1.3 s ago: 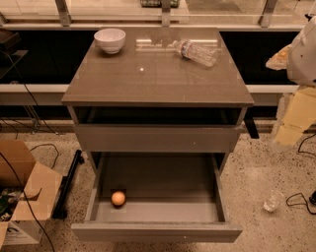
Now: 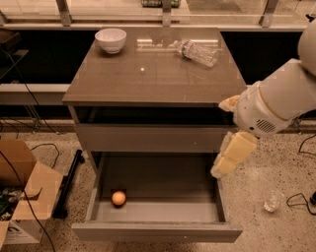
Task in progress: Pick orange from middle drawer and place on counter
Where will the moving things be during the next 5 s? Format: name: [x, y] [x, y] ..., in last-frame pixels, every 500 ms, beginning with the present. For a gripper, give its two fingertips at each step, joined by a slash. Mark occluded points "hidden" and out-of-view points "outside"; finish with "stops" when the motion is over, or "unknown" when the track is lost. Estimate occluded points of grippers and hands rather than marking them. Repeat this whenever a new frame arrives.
robot gripper: [215, 175]/[220, 105] [199, 175]/[207, 112] [183, 176]/[193, 119] [166, 179]/[179, 127] [146, 186]/[163, 139] [136, 196]/[157, 157] [129, 202]/[152, 165] [124, 206]/[147, 169] [116, 212]/[139, 176] [111, 216]/[133, 182] [108, 217]/[128, 186]

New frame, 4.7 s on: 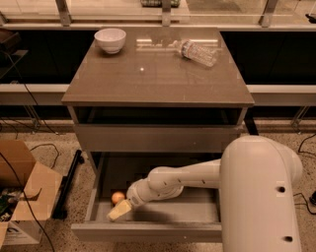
orange: [118, 198] [118, 198] [118, 198] [117, 198] [117, 198] [123, 186] [138, 174] [155, 144] [171, 114] [171, 87] [171, 77]
robot gripper: [109, 218]/[131, 184] [107, 216]/[127, 187] [104, 212]/[121, 190] [107, 205]/[118, 193] [108, 203]/[118, 192] [114, 191]/[123, 179] [128, 180]/[137, 167] [145, 151]/[153, 135] [161, 122]/[169, 104] [161, 94]/[169, 77] [161, 83]/[169, 69]

